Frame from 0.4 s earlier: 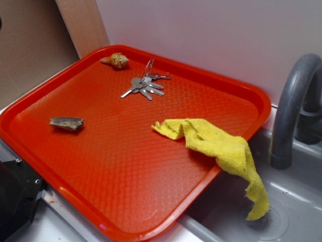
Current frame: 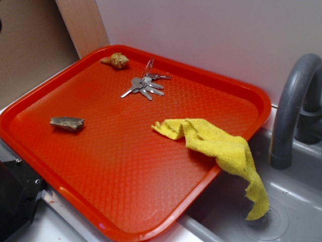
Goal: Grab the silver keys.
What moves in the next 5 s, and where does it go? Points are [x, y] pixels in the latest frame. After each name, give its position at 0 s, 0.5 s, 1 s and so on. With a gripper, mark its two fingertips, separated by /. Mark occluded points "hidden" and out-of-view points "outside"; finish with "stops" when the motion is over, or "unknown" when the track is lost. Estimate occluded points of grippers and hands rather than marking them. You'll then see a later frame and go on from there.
robot's right gripper: outside [61, 53]/[98, 57] [134, 57]/[166, 57] [151, 60]/[181, 65] [130, 47]/[161, 52] [134, 55]/[164, 62] [131, 72]/[158, 79] [124, 71]/[152, 80] [133, 64]/[162, 72] [146, 73]/[167, 79] [137, 51]/[145, 54]

